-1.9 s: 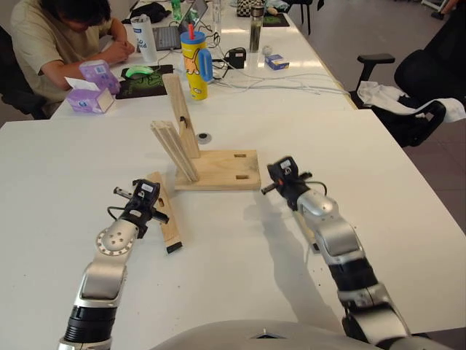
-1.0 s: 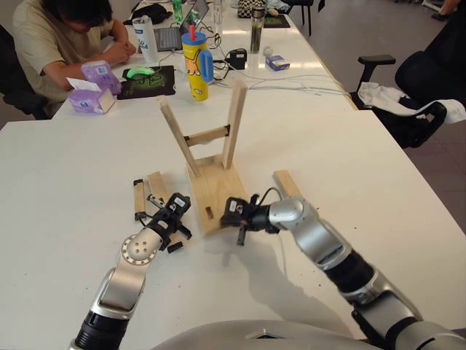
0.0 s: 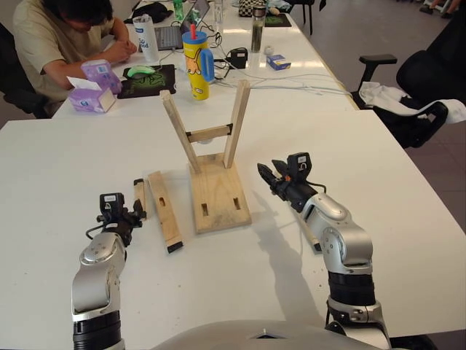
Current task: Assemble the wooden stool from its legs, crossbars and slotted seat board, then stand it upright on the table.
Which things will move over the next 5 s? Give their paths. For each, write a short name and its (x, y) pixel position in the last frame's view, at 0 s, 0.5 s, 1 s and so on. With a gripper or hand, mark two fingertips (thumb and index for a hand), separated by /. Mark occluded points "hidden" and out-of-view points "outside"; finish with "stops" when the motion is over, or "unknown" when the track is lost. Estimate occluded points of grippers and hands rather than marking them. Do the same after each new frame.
short wooden crossbar with black ends: (140, 200) (140, 200) (131, 141) (207, 133) (231, 139) (238, 144) (291, 168) (316, 184) (313, 185) (309, 187) (307, 186)
left gripper: (119, 201)/(138, 199) (129, 208)/(143, 207) (121, 156)/(137, 157) (190, 146)/(204, 153) (210, 152)/(224, 161) (214, 158)/(228, 169) (195, 154)/(215, 165) (187, 153)/(209, 161) (189, 153)/(210, 161) (190, 153)/(211, 161) (190, 157)/(211, 165)
right gripper: (258, 163)/(272, 160) (254, 162)/(267, 160) (251, 157)/(264, 156) (247, 123)/(255, 121) (248, 117)/(256, 113) (251, 118)/(259, 112) (300, 147)/(309, 140) (323, 164)/(331, 159) (318, 168)/(326, 162) (311, 173)/(319, 167) (313, 145)/(323, 142)

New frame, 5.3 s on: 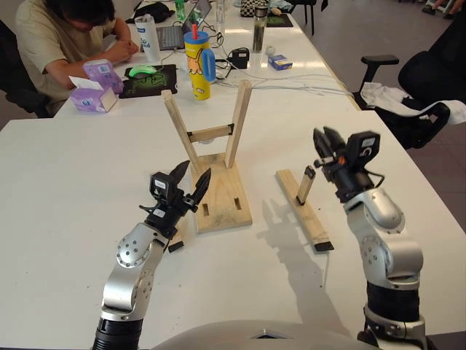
short wooden crossbar with black ends: (306, 185) (312, 184) (312, 187) (311, 187) (315, 179) (321, 166) (321, 120) (309, 101) (293, 115) (277, 128) (253, 133)
slotted wooden leg with black tip: (303, 210) (303, 210) (303, 210) (303, 210) (304, 201) (305, 185) (284, 139) (261, 125) (249, 147) (236, 169) (214, 168)
left gripper: (190, 160)/(210, 168) (190, 159)/(212, 166) (190, 157)/(211, 164) (191, 161)/(213, 167) (195, 162)/(216, 168) (202, 160)/(223, 167) (209, 152)/(225, 157) (209, 146)/(222, 150) (205, 145)/(218, 147) (201, 144)/(213, 145) (188, 140)/(198, 143)
right gripper: (315, 128)/(325, 127) (307, 105)/(319, 103) (309, 128)/(319, 125) (289, 179)/(304, 168) (305, 222)/(321, 214) (303, 204)/(320, 200) (286, 165)/(301, 163) (272, 157)/(285, 152) (268, 177)/(278, 168) (264, 198)/(270, 183) (257, 206)/(261, 190)

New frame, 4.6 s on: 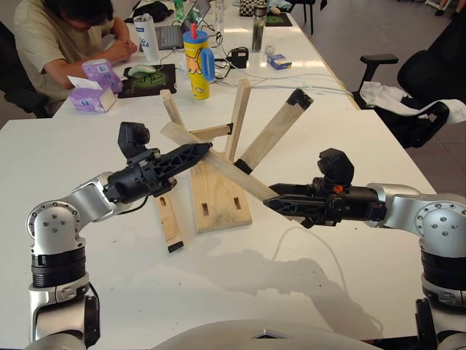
slotted wooden seat board with attached leg pair: (216, 171) (216, 168) (215, 165) (215, 162) (215, 160) (216, 158) (213, 157) (208, 152) stops
short wooden crossbar with black ends: (274, 131) (248, 134) (222, 137) (210, 144) (218, 156) (226, 168) (223, 165) (205, 163) stops
slotted wooden leg with black tip: (234, 174) (209, 167) (184, 160) (173, 158) (183, 166) (192, 174) (188, 169) (168, 160) stops
left gripper: (200, 144)/(213, 144) (185, 139)/(194, 143) (169, 134)/(176, 141) (164, 135)/(171, 146) (175, 143)/(185, 160) (186, 152)/(199, 174) (167, 139)/(189, 160) (133, 173)/(163, 176) (147, 217)/(177, 216) (154, 218)/(178, 217) (153, 216)/(170, 216)
right gripper: (264, 202)/(269, 187) (256, 208)/(259, 190) (248, 213)/(250, 194) (243, 216)/(244, 196) (241, 216)/(245, 196) (240, 215)/(246, 195) (250, 203)/(264, 192) (240, 205)/(250, 190) (244, 199)/(256, 186) (239, 199)/(252, 186) (243, 194)/(256, 183)

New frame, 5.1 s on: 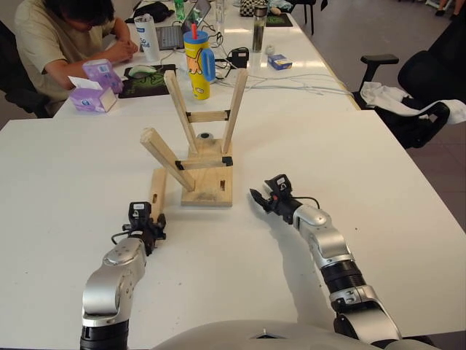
slotted wooden seat board with attached leg pair: (208, 152) (208, 152) (208, 152) (208, 152) (208, 152) (208, 152) (208, 152) (208, 152) (208, 152) (204, 153) (198, 154)
short wooden crossbar with black ends: (205, 163) (205, 163) (205, 163) (205, 163) (205, 163) (205, 163) (205, 163) (205, 163) (205, 163) (199, 163) (192, 162)
slotted wooden leg with black tip: (168, 160) (168, 160) (168, 160) (168, 160) (168, 160) (168, 160) (168, 160) (168, 160) (168, 160) (164, 161) (157, 160)
slotted wooden leg with black tip: (156, 205) (98, 60) (230, 57) (259, 109) (288, 161) (291, 153) (290, 137) (260, 146) (246, 150) (235, 153) (225, 155)
left gripper: (146, 213)/(162, 214) (92, 95)/(118, 94) (218, 61)/(242, 67) (234, 120)/(254, 131) (251, 179)/(266, 195) (236, 184)/(250, 200) (216, 189)/(231, 203) (214, 196)/(228, 210) (214, 196)/(227, 211) (213, 197)/(227, 211) (199, 170)/(218, 185)
right gripper: (250, 189)/(264, 181) (267, 164)/(283, 160) (280, 138)/(285, 133) (292, 140)/(288, 136) (304, 142)/(292, 138) (302, 136)/(297, 129) (293, 128)/(295, 117) (260, 139)/(261, 126) (244, 148)/(244, 133) (231, 154)/(235, 137) (218, 156)/(224, 139)

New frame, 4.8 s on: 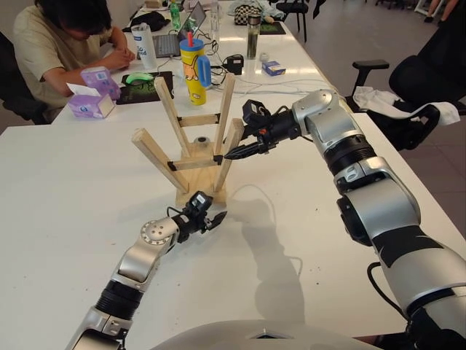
short wooden crossbar with black ends: (195, 163) (187, 161) (179, 159) (179, 159) (178, 159) (181, 159) (184, 158) (187, 156) (192, 156) (194, 160) (194, 161)
slotted wooden leg with black tip: (160, 161) (153, 158) (146, 155) (146, 154) (146, 154) (147, 153) (149, 153) (151, 152) (155, 152) (158, 157) (158, 158)
slotted wooden leg with black tip: (229, 155) (219, 156) (209, 156) (209, 156) (210, 155) (214, 154) (218, 152) (221, 148) (227, 147) (229, 149) (228, 151)
left gripper: (213, 198)/(227, 211) (179, 129)/(203, 146) (146, 61)/(179, 80) (137, 60)/(172, 78) (128, 59)/(165, 76) (150, 114)/(180, 129) (177, 174)/(199, 186) (186, 188)/(206, 195) (185, 187)/(205, 193) (186, 188)/(208, 194) (188, 189)/(209, 194)
right gripper: (224, 157)/(230, 139) (211, 156)/(216, 139) (198, 155)/(202, 139) (198, 156)/(202, 138) (199, 156)/(202, 138) (204, 155)/(208, 137) (210, 154)/(214, 136) (213, 148)/(218, 130) (228, 163)/(234, 143) (255, 103)/(263, 91) (227, 70)/(235, 64)
hand on the left: (125, 51)/(130, 58) (125, 51)/(130, 58) (125, 50)/(130, 58) (127, 49)/(132, 56) (128, 47)/(133, 54) (130, 44)/(135, 52) (131, 42)/(136, 50) (130, 42)/(136, 49) (128, 42)/(134, 49) (127, 42)/(133, 49) (127, 45)/(132, 52)
hand on the right: (127, 50)/(131, 58) (127, 50)/(131, 58) (127, 50)/(132, 58) (129, 48)/(133, 56) (130, 46)/(134, 54) (132, 44)/(136, 52) (133, 42)/(138, 50) (133, 41)/(137, 49) (131, 41)/(135, 49) (130, 42)/(134, 50) (129, 44)/(133, 52)

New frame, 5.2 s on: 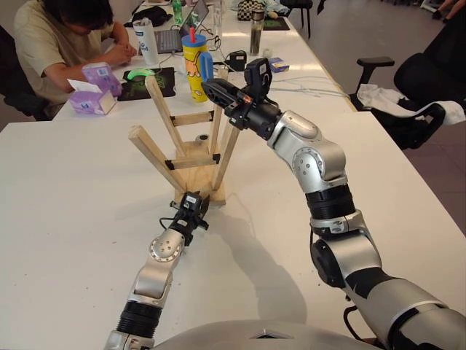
slotted wooden seat board with attached leg pair: (197, 152) (197, 153) (196, 152) (199, 154) (223, 168) (233, 173) (233, 173) (239, 168) (247, 163) stops
short wooden crossbar with black ends: (193, 162) (193, 163) (190, 162) (182, 161) (179, 158) (183, 156) (183, 156) (190, 156) (199, 155) (201, 159) (197, 164)
slotted wooden leg with black tip: (157, 158) (158, 159) (155, 158) (150, 153) (165, 140) (176, 138) (176, 138) (185, 148) (195, 161) (198, 170) (195, 176)
slotted wooden leg with black tip: (227, 152) (227, 154) (224, 154) (212, 159) (186, 176) (183, 181) (184, 181) (191, 162) (199, 138) (199, 134) (194, 143)
left gripper: (189, 190)/(209, 195) (189, 190)/(209, 194) (187, 194)/(203, 198) (175, 197)/(184, 201) (164, 191)/(172, 194) (157, 206)/(165, 208) (165, 208)/(173, 210) (174, 196)/(183, 199) (182, 182)/(192, 186) (192, 180)/(205, 189) (202, 188)/(219, 202)
right gripper: (202, 85)/(208, 79) (203, 85)/(210, 80) (228, 102)/(234, 98) (223, 129)/(228, 125) (177, 150)/(181, 145) (230, 196)/(235, 191) (275, 193)/(280, 188) (287, 178)/(293, 173) (293, 164)/(298, 158) (295, 165)/(300, 159) (294, 176)/(299, 172)
hand on the left: (126, 47)/(131, 54) (128, 49)/(133, 57) (127, 46)/(132, 54) (127, 42)/(132, 50) (130, 42)/(135, 50) (130, 42)/(135, 50) (130, 43)/(135, 51) (126, 39)/(131, 45) (121, 33)/(126, 38) stops

